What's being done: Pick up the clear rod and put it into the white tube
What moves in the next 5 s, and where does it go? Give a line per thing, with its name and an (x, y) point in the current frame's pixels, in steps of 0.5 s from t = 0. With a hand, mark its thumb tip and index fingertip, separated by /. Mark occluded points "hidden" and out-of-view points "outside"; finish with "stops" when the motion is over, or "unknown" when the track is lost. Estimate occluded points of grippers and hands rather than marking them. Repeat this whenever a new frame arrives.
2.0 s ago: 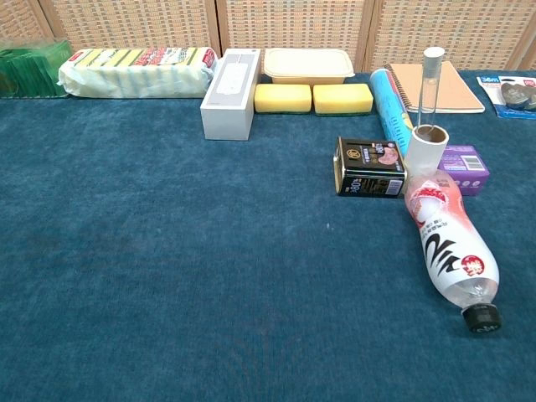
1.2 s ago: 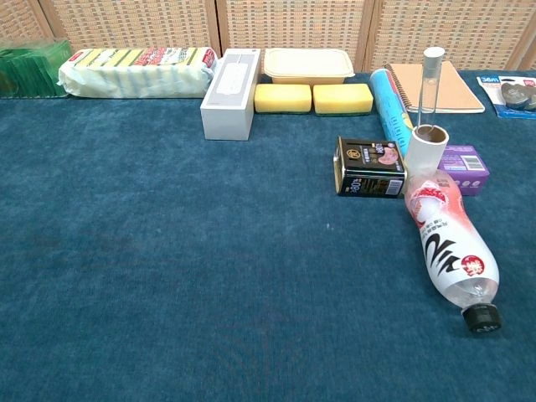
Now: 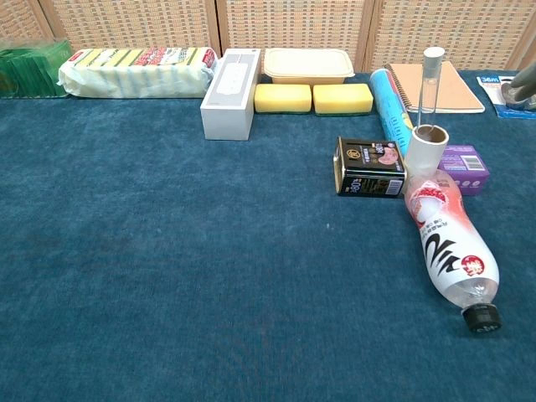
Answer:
robot hand: (534, 161)/(510, 85) (497, 158)/(476, 84) (462, 157)/(443, 87) (437, 141)/(421, 80) (452, 129)/(436, 73) (457, 128)/(441, 66) (437, 137)/(422, 77) (423, 136)/(413, 80) (421, 134)/(416, 86) (413, 137)/(410, 93) (408, 137)/(407, 101)

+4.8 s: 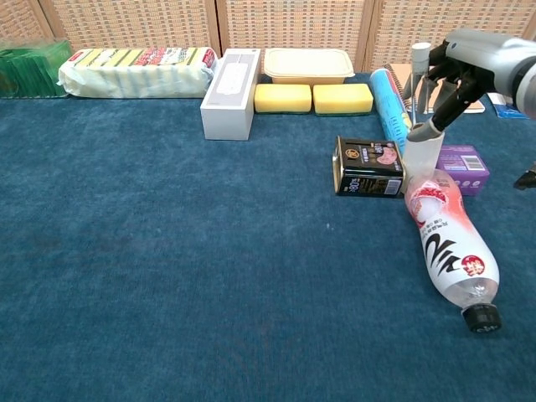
clear test tube with white cap: (420, 109) (422, 111) (421, 111) (421, 111) (421, 114) (423, 117) (422, 114) (425, 114) (430, 109) (425, 99) (425, 80)
robot hand: (407, 137)/(403, 98) (410, 137)/(413, 105) (411, 136)/(416, 107) (410, 136)/(416, 109) (406, 137)/(415, 111) (403, 135)/(415, 111) (399, 130)/(414, 106) (401, 116)/(418, 91) (402, 107)/(421, 85) (396, 96)/(416, 75) (394, 77)/(415, 55)

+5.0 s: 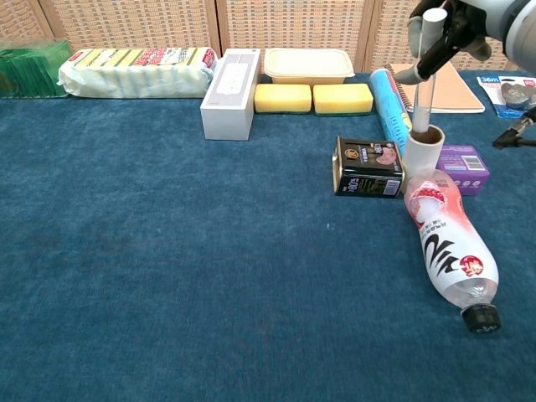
clear test tube with white cap: (425, 80) (430, 67) (432, 49) (453, 11) (502, 5) (529, 18) (529, 36) (526, 51) (530, 18) (532, 43) (519, 50)
robot hand: (394, 77)/(415, 55) (401, 46)/(426, 21) (408, 14)/(435, 0) outside outside outside outside outside outside outside (498, 1)/(524, 0)

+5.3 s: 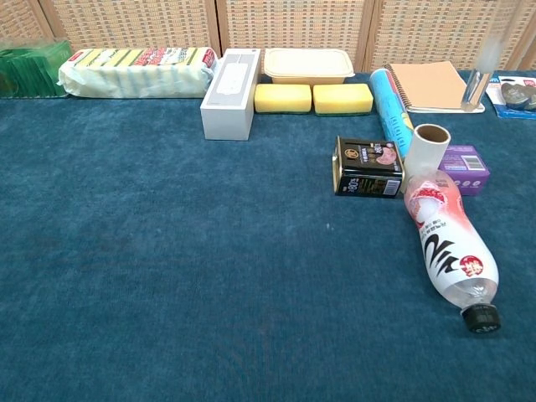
clear test tube with white cap: (497, 39) (474, 44) (456, 57) (437, 62) (434, 56) (440, 53) (442, 61) (440, 64) (436, 75) (432, 90) (421, 101)
robot hand: (477, 0)/(506, 0) (442, 6)/(469, 0) (422, 28)/(447, 7) (402, 39)/(426, 15) (399, 34)/(422, 10) (406, 30)/(430, 6) (409, 40)/(432, 17) (405, 46)/(428, 24) (405, 65)/(425, 45) (403, 89)/(420, 67) (396, 97)/(409, 75)

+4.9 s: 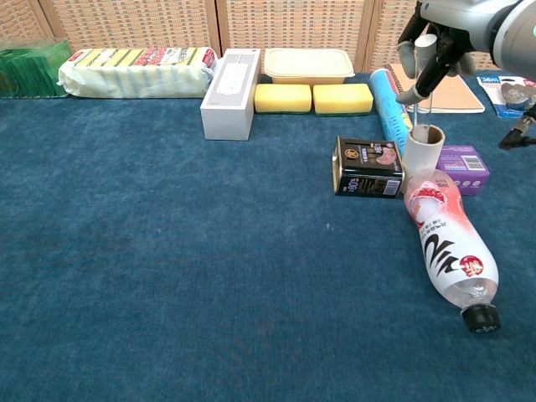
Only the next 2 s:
robot hand: (397, 100)/(411, 77) (390, 87)/(399, 64) (414, 66)/(416, 38) (467, 42)/(475, 10) (510, 40)/(522, 1)

